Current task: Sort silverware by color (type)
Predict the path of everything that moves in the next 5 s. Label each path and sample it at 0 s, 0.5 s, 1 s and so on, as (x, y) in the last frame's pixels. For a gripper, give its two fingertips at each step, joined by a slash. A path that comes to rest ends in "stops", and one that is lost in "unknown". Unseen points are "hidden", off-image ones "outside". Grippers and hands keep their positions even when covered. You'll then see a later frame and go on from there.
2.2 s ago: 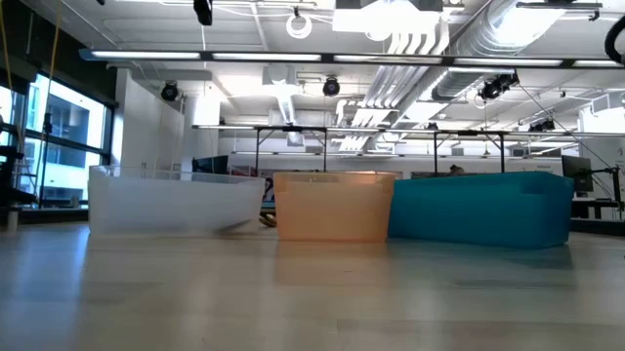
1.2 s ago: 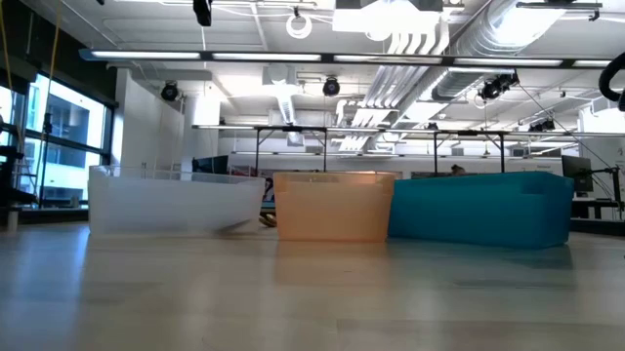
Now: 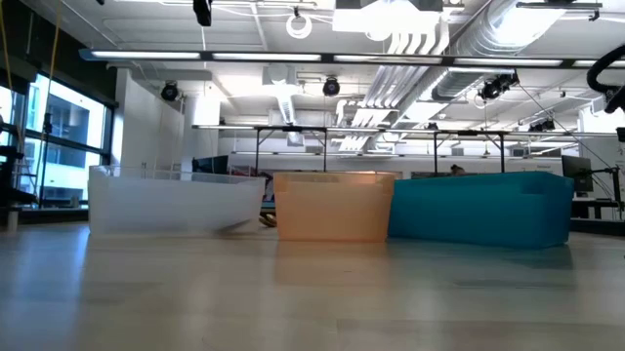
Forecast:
gray-handled spoon: hidden hidden (555, 41) (389, 23) (344, 18) (339, 18) (337, 18) (336, 16) (334, 15) (333, 15) (326, 26)
robot's left gripper: outside outside outside outside outside outside outside (344, 9)/outside (347, 6)/outside (349, 2)/outside (345, 12)/(346, 10)
robot's right gripper: outside outside (521, 43)/(521, 43) outside outside outside outside outside outside outside outside

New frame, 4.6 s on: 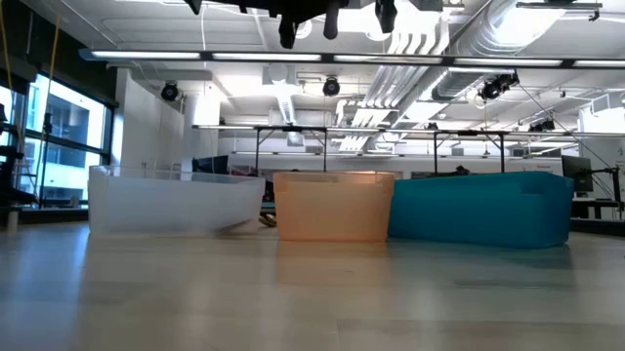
gray-handled spoon: (333, 15) (324, 28) (274, 20) (246, 11) (245, 11) (226, 37) (196, 111) (187, 173) (183, 197) (177, 219) (173, 228)
robot's left gripper: (348, 2)/(349, 0) (341, 21)/(342, 19) (291, 11)/(291, 9) outside outside (237, 43)/(237, 41) (179, 140)/(180, 140) (172, 190)/(172, 189) (156, 213)/(155, 213) (149, 228)/(146, 227) (152, 225)/(146, 225)
robot's right gripper: outside outside/(359, 4) outside/(396, 20) outside/(385, 4) outside/(384, 5) outside/(384, 5) outside/(384, 18) outside/(384, 19) (388, 3)/(386, 25) stops

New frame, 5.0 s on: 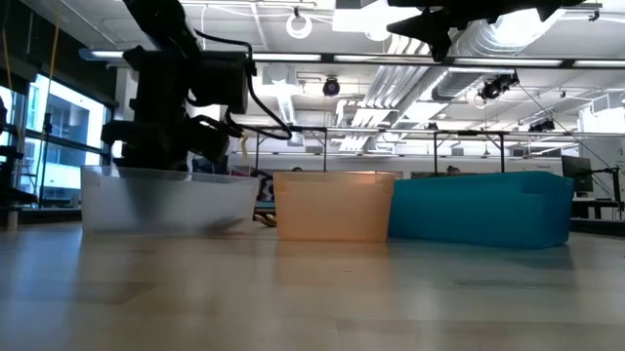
robot's left gripper: (152, 225)/(146, 225) (157, 183)/(150, 179) (251, 30)/(252, 18) outside outside outside outside outside outside outside outside
robot's right gripper: (389, 6)/(386, 28) (389, 6)/(386, 28) (389, 6)/(386, 28) (389, 7)/(386, 27) (388, 0)/(385, 18) outside outside outside outside outside outside

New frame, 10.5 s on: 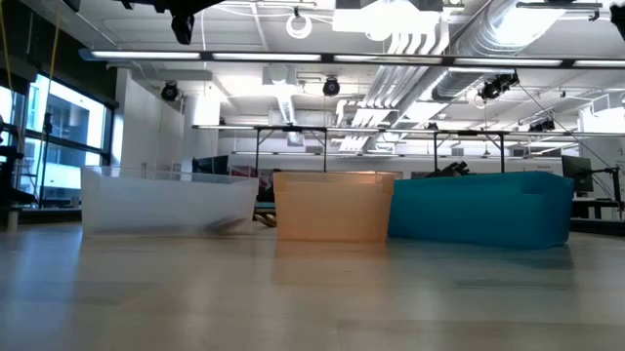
robot's right gripper: outside (603, 88)/(603, 88) outside outside outside outside outside outside outside outside outside

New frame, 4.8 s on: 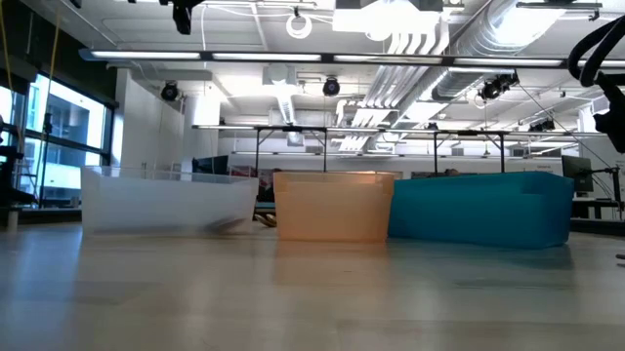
gray-handled spoon: hidden hidden hidden hidden (594, 100) (502, 49) (360, 38) (328, 19) (327, 17) stops
robot's right gripper: outside outside outside outside outside (487, 57)/(487, 57) (343, 9)/(343, 9) outside outside outside outside

